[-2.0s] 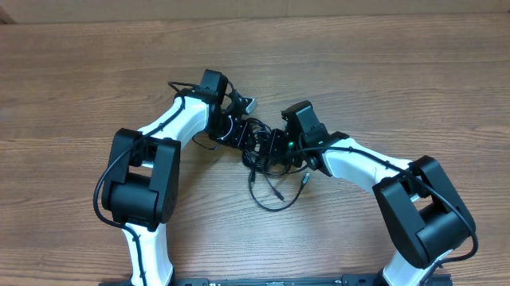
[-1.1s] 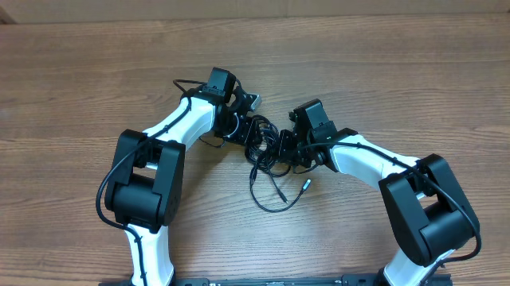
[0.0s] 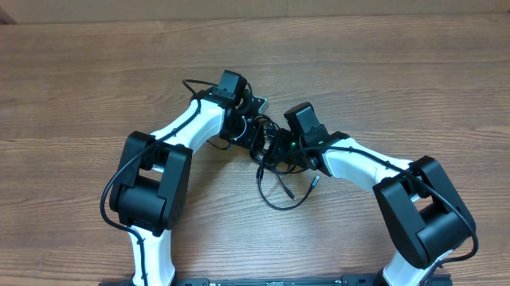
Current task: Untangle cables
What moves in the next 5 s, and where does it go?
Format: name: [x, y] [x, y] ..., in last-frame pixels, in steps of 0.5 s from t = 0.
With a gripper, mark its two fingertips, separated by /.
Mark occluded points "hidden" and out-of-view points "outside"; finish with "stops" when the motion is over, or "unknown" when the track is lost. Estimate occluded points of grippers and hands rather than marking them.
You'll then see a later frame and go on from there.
tangled black cable bundle: [273, 155] [270, 159] [267, 162] [267, 163] [266, 163] [263, 164] [262, 168] [262, 170] [262, 168] [262, 165] [260, 164]
robot's left gripper: [254, 142]/[263, 144] [248, 131]/[260, 135] [230, 140]/[249, 147] [235, 149]/[254, 157] [242, 142]/[249, 145] [245, 143]/[247, 144] [251, 149]/[253, 150] [255, 150]/[256, 151] [254, 142]/[256, 143] [253, 138]/[259, 141] [235, 150]/[246, 153]
robot's right gripper: [273, 150]/[273, 150] [269, 154]/[269, 154] [268, 154]/[268, 154] [268, 155]/[268, 155] [265, 155]/[270, 157] stops

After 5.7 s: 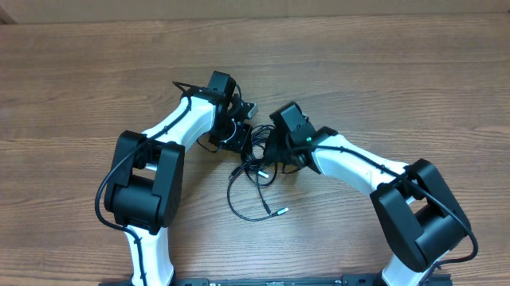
tangled black cable bundle: [257, 162] [257, 161] [257, 162] [257, 164] [256, 164] [257, 163] [253, 160] [252, 152] stops
robot's left gripper: [245, 148]/[249, 149] [242, 150]/[248, 151] [236, 151]/[246, 153] [252, 155]/[258, 157] [250, 158]/[255, 160] [249, 159]/[249, 159] [248, 150]/[249, 150] [246, 144]/[246, 144] [239, 139]/[239, 139] [200, 140]/[211, 140] [212, 132]/[218, 132]
robot's right gripper: [274, 150]/[274, 150] [269, 150]/[276, 152] [269, 149]/[277, 151] [272, 144]/[282, 148] [273, 147]/[276, 148] [269, 146]/[276, 150] [263, 145]/[273, 150] [265, 145]/[273, 148] [271, 144]/[273, 145] stops

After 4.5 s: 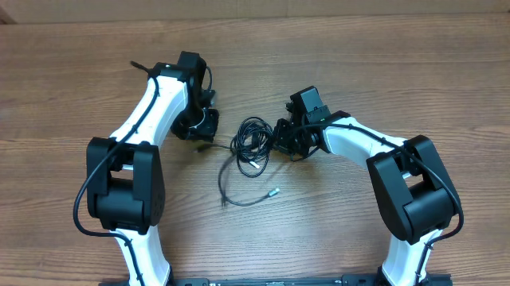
robot's left gripper: [200, 140]/[211, 140] [212, 132]/[218, 132] [239, 141]/[246, 142] [249, 145]/[253, 146] [248, 149]/[255, 151] [249, 151]/[251, 152] [245, 152]/[245, 153] [237, 159]/[237, 159] [227, 163]/[227, 163] [214, 163]/[216, 164] [189, 161]/[192, 161]

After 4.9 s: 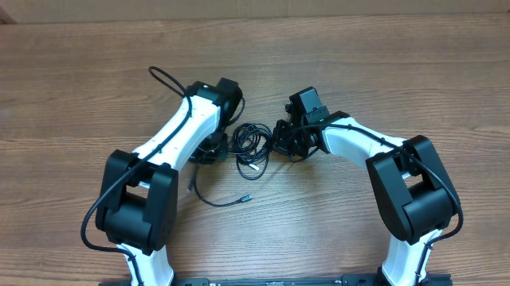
robot's left gripper: [194, 162]/[197, 162] [173, 160]/[181, 160] [175, 155]/[200, 152] [203, 155]/[218, 152] [208, 160]/[223, 158] [218, 164]/[230, 164] [176, 153]/[190, 152] [184, 145]/[204, 137] [206, 137]/[226, 132] [194, 139]/[213, 137] [226, 138]/[240, 136]

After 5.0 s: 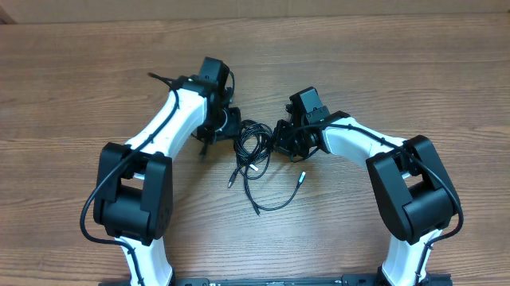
tangled black cable bundle: [252, 153] [253, 153] [252, 150] [253, 143] [256, 149] [258, 152] [257, 156] [264, 164] [265, 166] [265, 170] [258, 170]
robot's left gripper: [226, 138]/[240, 136] [239, 145]/[240, 145] [238, 147]/[238, 147] [237, 131]/[237, 131] [243, 138]/[243, 138] [248, 139]/[248, 139] [249, 144]/[249, 144] [254, 149]/[254, 150] stops
robot's right gripper: [270, 146]/[272, 147] [270, 146]/[272, 147] [268, 151]/[269, 151] [263, 142]/[265, 142] [282, 138]/[286, 141] [274, 149]/[277, 151] [274, 152]/[276, 153] [292, 144]/[295, 146] [295, 151]/[302, 154] [293, 153]/[299, 156] [273, 168]/[279, 169]

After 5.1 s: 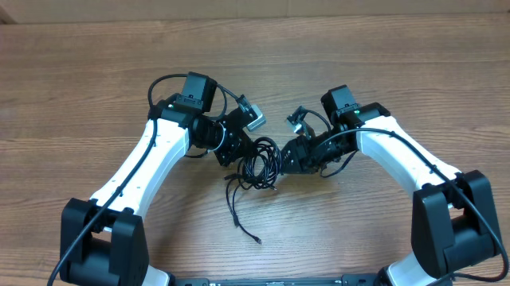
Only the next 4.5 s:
tangled black cable bundle: [257, 170] [254, 161] [254, 157] [249, 160] [248, 160] [246, 159] [247, 159] [249, 159] [251, 159] [254, 162]
robot's left gripper: [255, 151]/[255, 151] [256, 143]/[256, 144] [257, 141]/[257, 141] [257, 140]/[257, 141] [254, 139]/[254, 140] [253, 139]/[253, 139] [250, 138]/[250, 138] [247, 136]/[247, 137] [246, 138]/[246, 138] [246, 141]/[246, 141]
robot's right gripper: [271, 170]/[277, 171] [268, 174]/[271, 175] [263, 163]/[267, 166] [250, 166]/[255, 169] [247, 164]/[252, 167] [245, 161]/[253, 168] [251, 172]/[251, 172] [272, 179]/[272, 179] [300, 168]/[300, 168] [285, 149]/[291, 152]

